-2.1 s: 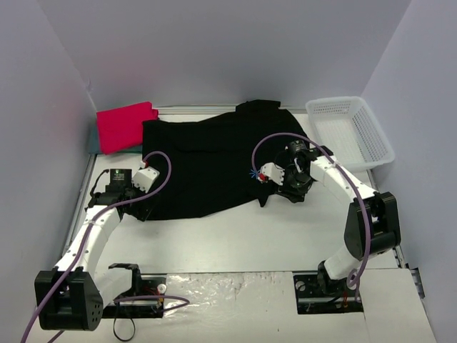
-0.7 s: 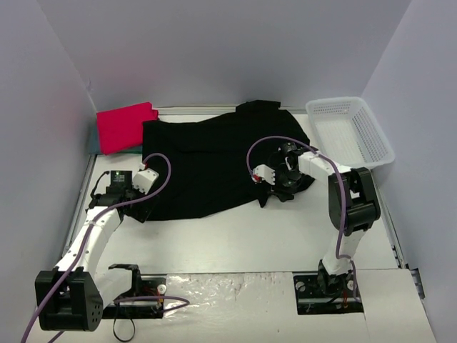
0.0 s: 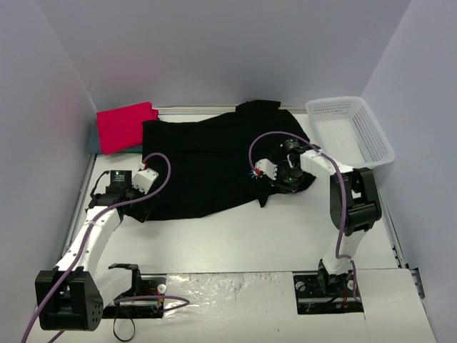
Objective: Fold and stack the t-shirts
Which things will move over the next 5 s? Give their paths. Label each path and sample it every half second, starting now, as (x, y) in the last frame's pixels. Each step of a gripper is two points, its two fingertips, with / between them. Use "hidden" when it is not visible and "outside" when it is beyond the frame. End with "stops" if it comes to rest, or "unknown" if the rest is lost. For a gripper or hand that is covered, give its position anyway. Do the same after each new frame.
left gripper: (143, 221)/(155, 204) (143, 221)/(154, 204) (142, 221)/(154, 204) (141, 221)/(152, 204) (141, 222)/(152, 205) (141, 222)/(152, 205) (141, 222)/(152, 205) (141, 222)/(151, 205) (142, 223)/(151, 207) (142, 225)/(153, 209) (137, 232)/(151, 218)
right gripper: (276, 189)/(282, 192) (276, 187)/(287, 194) (272, 187)/(286, 196) (267, 188)/(282, 200) (270, 188)/(280, 196) (274, 187)/(279, 191) (279, 186)/(282, 188) (288, 197)/(291, 198) (294, 209)/(297, 210) (298, 219)/(301, 221) (301, 223)/(304, 225)

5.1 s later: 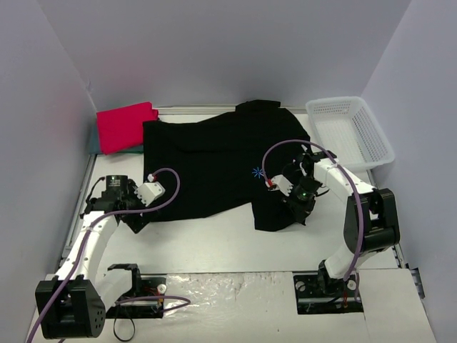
left gripper: (136, 233)/(151, 220) (141, 239)/(163, 224) (141, 234)/(159, 222) (140, 229)/(154, 220) (139, 225)/(142, 223) (136, 227)/(139, 225) (134, 228)/(137, 227) (133, 226)/(136, 224) (132, 217)/(135, 215) (132, 206)/(135, 204) (133, 195)/(136, 194)
right gripper: (301, 224)/(305, 225) (300, 221)/(304, 222) (300, 221)/(303, 222) (300, 221)/(303, 222) (301, 221)/(304, 222) (305, 220)/(309, 222) (311, 226)/(314, 227) (312, 218)/(315, 220) (308, 189)/(312, 191) (303, 164)/(307, 165) (295, 148)/(299, 149)

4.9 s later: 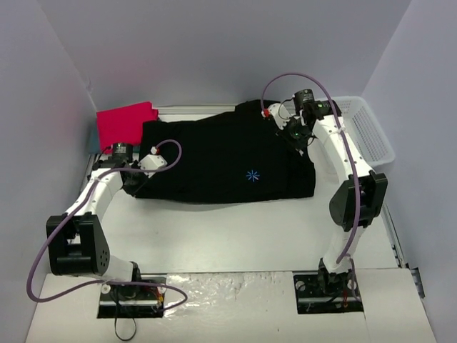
left gripper: (133, 196)/(136, 194) (135, 193)/(138, 191) (136, 187)/(138, 186) (136, 187)/(139, 186) (136, 191)/(151, 177) (130, 191)/(145, 176) (131, 200)/(144, 180) (133, 202)/(146, 180) (135, 204)/(147, 181) stops
right gripper: (298, 150)/(301, 152) (289, 143)/(293, 144) (286, 139)/(289, 140) (281, 138)/(284, 139) (274, 134)/(284, 137) (272, 136)/(288, 142) (264, 159)/(281, 168) (259, 165)/(276, 174) (255, 170)/(272, 178) (262, 170)/(270, 174) (257, 171)/(271, 177)

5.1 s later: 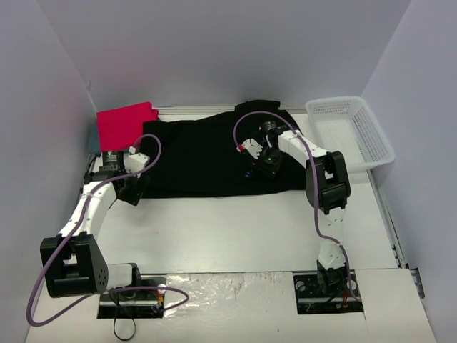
right gripper: (256, 171)/(271, 178) (262, 170)/(270, 174) (263, 163)/(267, 166) (256, 157)/(260, 158) (245, 154)/(255, 160) (256, 150)/(273, 162) (275, 164)/(293, 178) (281, 171)/(298, 186) (285, 174)/(300, 189) (290, 177)/(303, 193) (295, 180)/(306, 197)

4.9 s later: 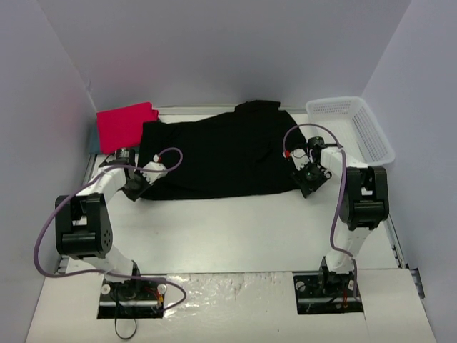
black t-shirt: (227, 154) (227, 154) (227, 154) (231, 161) (235, 175) (237, 184) (238, 191) stops
left gripper: (134, 200)/(146, 189) (134, 201)/(137, 199) (134, 201)/(136, 199) (131, 204)/(134, 203) (126, 215)/(129, 213) (123, 225)/(126, 223) (123, 230)/(135, 225) (124, 226)/(146, 214) (143, 170)/(159, 149) (154, 157)/(164, 134) (152, 167)/(157, 146)
right gripper: (294, 179)/(306, 197) (297, 182)/(306, 195) (305, 186)/(308, 189) (313, 199)/(316, 202) (321, 206)/(324, 209) (326, 216)/(328, 219) (319, 212)/(330, 224) (312, 192)/(329, 211) (298, 135)/(313, 157) (288, 139)/(301, 161) (286, 139)/(301, 161)

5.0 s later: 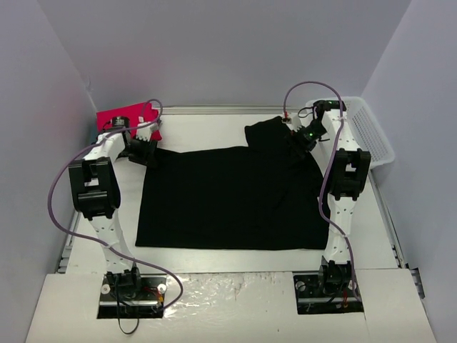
left gripper: (152, 167)/(157, 146) (151, 156)/(151, 136) (151, 154)/(150, 137) (151, 155)/(151, 144) (152, 155)/(152, 152) (151, 150)/(152, 147) (151, 145)/(151, 143) (151, 148)/(152, 145) (151, 150)/(152, 147) (151, 152)/(152, 149) (150, 154)/(152, 151)
right gripper: (286, 139)/(301, 161) (286, 139)/(301, 161) (288, 144)/(299, 163) (289, 151)/(296, 164) (290, 160)/(293, 164) (290, 154)/(293, 157) (290, 147)/(293, 151) (281, 113)/(295, 130) (275, 110)/(285, 128) (271, 109)/(279, 128) (273, 109)/(279, 127)

